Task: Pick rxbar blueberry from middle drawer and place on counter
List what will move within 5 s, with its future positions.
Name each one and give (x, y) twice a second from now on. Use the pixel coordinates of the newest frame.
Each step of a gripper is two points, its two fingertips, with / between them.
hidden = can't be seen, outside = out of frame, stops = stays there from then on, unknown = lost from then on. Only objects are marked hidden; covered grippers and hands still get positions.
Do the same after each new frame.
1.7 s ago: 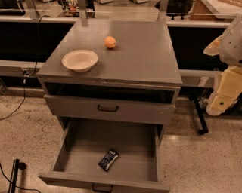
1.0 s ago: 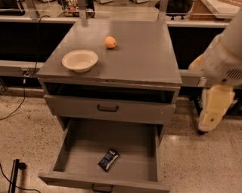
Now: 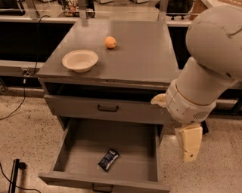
robot gripper with yellow fingers: (151, 102)/(189, 161) (127, 106)/(162, 155) (111, 110)/(146, 153) (99, 114)/(134, 151) (87, 119)/(123, 150) (89, 129)/(124, 154) (91, 138)/(125, 158) (93, 141)/(128, 160) (95, 142)/(128, 161) (97, 144)/(128, 163) (99, 146)/(127, 165)

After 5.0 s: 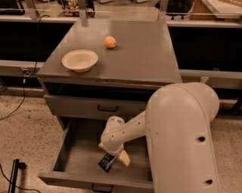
dark blue snack bar: (109, 160) (109, 160) (109, 160) (109, 161) (107, 160) (104, 158) (104, 155) (106, 144) (108, 132) (108, 127) (110, 122)
robot gripper with yellow fingers: (99, 146)/(127, 165) (100, 149)/(124, 166) (101, 152)/(120, 167) (103, 153)/(117, 164) (102, 153)/(114, 162) (99, 151)/(112, 160) (100, 148)/(113, 157) (103, 136)/(115, 147) (104, 126)/(116, 136) (103, 121)/(116, 130) (104, 115)/(117, 125)

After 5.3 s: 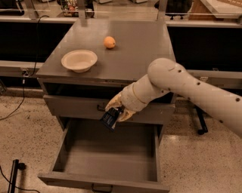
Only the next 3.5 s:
dark blue snack bar: (112, 117) (117, 100) (120, 80) (125, 66) (132, 59) (134, 62) (134, 64) (135, 65)
robot gripper with yellow fingers: (106, 110)/(119, 121) (110, 92)/(124, 103) (113, 74)/(129, 84) (119, 59)/(135, 69) (129, 52)/(141, 62) (132, 55)/(143, 66) (132, 57)/(142, 67) (133, 57)/(143, 67)

